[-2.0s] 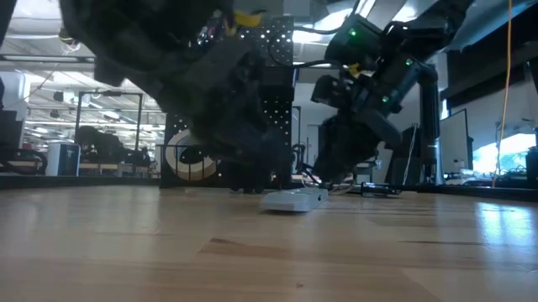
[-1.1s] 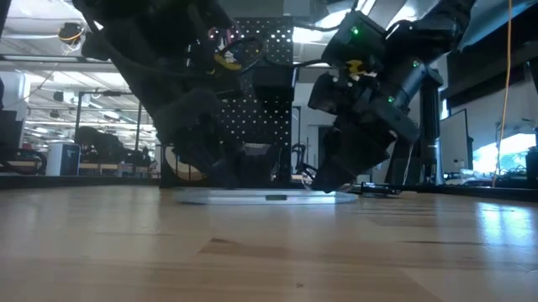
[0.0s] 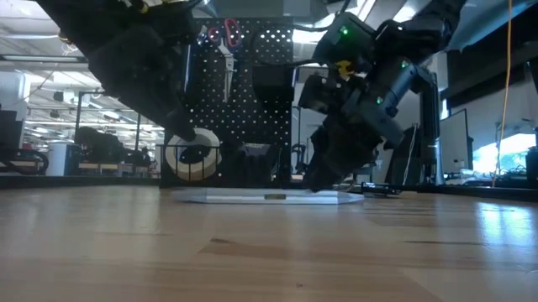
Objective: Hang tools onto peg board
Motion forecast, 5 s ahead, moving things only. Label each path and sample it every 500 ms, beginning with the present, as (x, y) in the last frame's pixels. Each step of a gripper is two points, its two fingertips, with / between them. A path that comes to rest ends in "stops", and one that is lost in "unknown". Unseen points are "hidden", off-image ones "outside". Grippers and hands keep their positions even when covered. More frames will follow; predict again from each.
silver spirit level: (268, 196) (266, 196) (282, 170) (279, 94) (278, 51) (276, 37) hidden hidden hidden (298, 12) (302, 66)
robot's left gripper: (192, 136)/(193, 138) (193, 136)/(194, 138) (196, 120)/(198, 118) (205, 69)/(210, 53) (232, 45)/(239, 20) (235, 37)/(236, 33) outside outside outside outside (148, 55)/(144, 40)
robot's right gripper: (313, 189)/(305, 188) (314, 209)/(305, 205) (315, 179)/(311, 175) (324, 104)/(317, 95) (320, 68)/(318, 55) (315, 63)/(313, 46) outside outside outside outside (336, 62)/(336, 62)

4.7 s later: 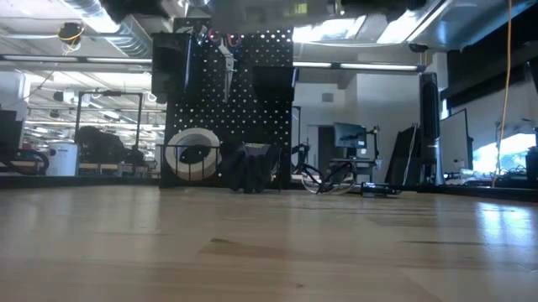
silver spirit level: (298, 12) (301, 90) (294, 119) (288, 124) (280, 131) (275, 139) (274, 141) (273, 144) stops
robot's left gripper: (174, 12)/outside (152, 69)/(149, 54) (154, 72)/(152, 57) (154, 73)/(152, 57) (153, 88)/(153, 75) stops
robot's right gripper: outside (331, 76)/(331, 76) (318, 105)/(318, 104) (306, 114)/(307, 114) (289, 124)/(291, 123) (285, 131)/(289, 128) (291, 132)/(297, 128) (299, 122)/(308, 117) (330, 101)/(333, 104) (357, 140)/(363, 148) (353, 162)/(361, 163)

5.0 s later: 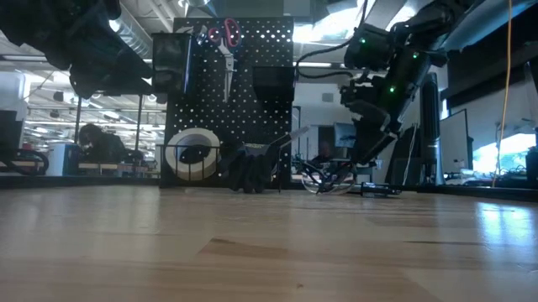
clear safety glasses: (328, 179) (328, 179) (327, 176) (311, 157) (271, 120) (250, 85) (237, 58) (239, 49) (237, 48) (226, 54) (214, 59)
black and silver caliper: (376, 190) (376, 190) (373, 190) (365, 190) (361, 190) stops
robot's left gripper: (152, 89)/(152, 75) (152, 89)/(152, 76) (152, 90)/(152, 76) (152, 92)/(152, 78) (181, 113)/(184, 100) (184, 110)/(183, 96) (191, 53)/(184, 31) (197, 24)/outside (206, 5)/outside outside (204, 6)/(203, 5)
robot's right gripper: (353, 162)/(361, 163) (338, 173)/(346, 173) (347, 176)/(348, 176) (360, 181)/(360, 181) (294, 118)/(294, 119) (279, 115)/(279, 116) (277, 99)/(277, 100) (276, 77)/(275, 79) (272, 69)/(271, 71) (272, 65)/(270, 71) (321, 40)/(310, 60)

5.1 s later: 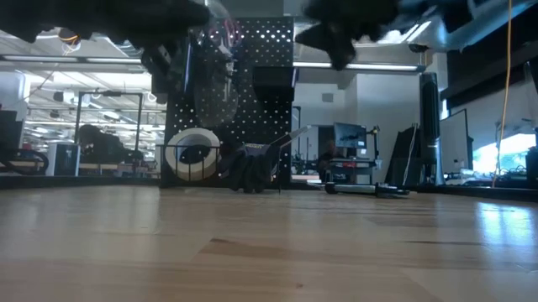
clear safety glasses: (212, 60) (205, 74) (214, 74) (220, 74) (227, 74) (242, 46) (235, 42) (232, 37) (228, 31) (224, 24) (222, 18)
robot's left gripper: (208, 19)/(207, 17) (204, 43)/(203, 42) (208, 35)/(207, 34) (215, 38)/(214, 36) (220, 45)/(218, 40) (218, 57)/(209, 46) (225, 59)/(217, 49) (229, 49)/(222, 45) (225, 48)/(225, 48) (223, 14)/(223, 14) (227, 10)/(226, 10)
robot's right gripper: (310, 21)/(299, 44) (253, 29)/(251, 50) (255, 28)/(252, 50) (231, 38)/(230, 48) (230, 46)/(230, 46) (242, 20)/(242, 21) outside outside outside (256, 15)/(254, 32) (249, 13)/(249, 25)

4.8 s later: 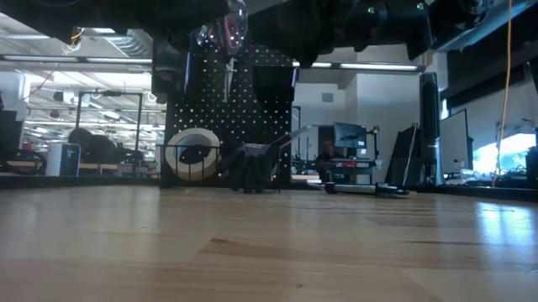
clear safety glasses: (222, 18) (223, 18) (223, 18) (237, 32) (250, 49) (248, 49) (245, 53) (245, 48) (268, 51) (101, 173) (0, 200)
robot's left gripper: (226, 8)/(226, 7) (232, 15)/(232, 14) (231, 5)/(230, 3) (225, 36)/(219, 26) (201, 39)/(194, 27) (221, 34)/(215, 20) (227, 30)/(223, 15) (231, 16)/(231, 15) outside outside (175, 84)/(172, 78)
robot's right gripper: (250, 24)/(250, 37) (249, 9)/(249, 21) (233, 13)/(232, 19) (235, 21)/(234, 21) (254, 69)/(254, 69) (252, 62)/(252, 62) (245, 71)/(245, 71) (247, 76)/(247, 77) (293, 35)/(291, 40) (292, 61)/(288, 66) (286, 110)/(283, 113)

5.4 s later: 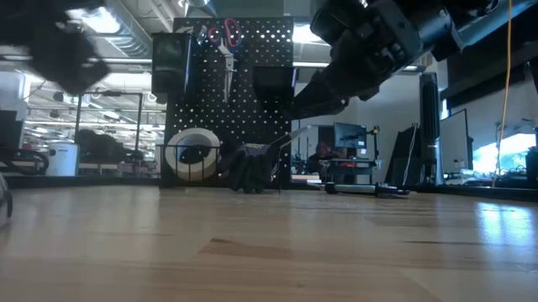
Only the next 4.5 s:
clear safety glasses: (0, 200) (1, 194) (31, 183) (105, 164) (166, 153) (171, 176) (175, 174) stops
robot's left gripper: (91, 82)/(64, 57) outside (16, 182)/outside (36, 180)/(35, 180) (152, 100)/(152, 100) (161, 121)/(161, 120) (163, 131)/(163, 121) (164, 166)/(166, 163) (163, 128)/(155, 125) (142, 164)/(132, 165)
robot's right gripper: (296, 105)/(287, 117) (308, 105)/(295, 120) (306, 106)/(295, 120) (308, 107)/(297, 121) (346, 95)/(333, 109) (351, 104)/(339, 113) (348, 117)/(337, 124) (347, 130)/(336, 135) stops

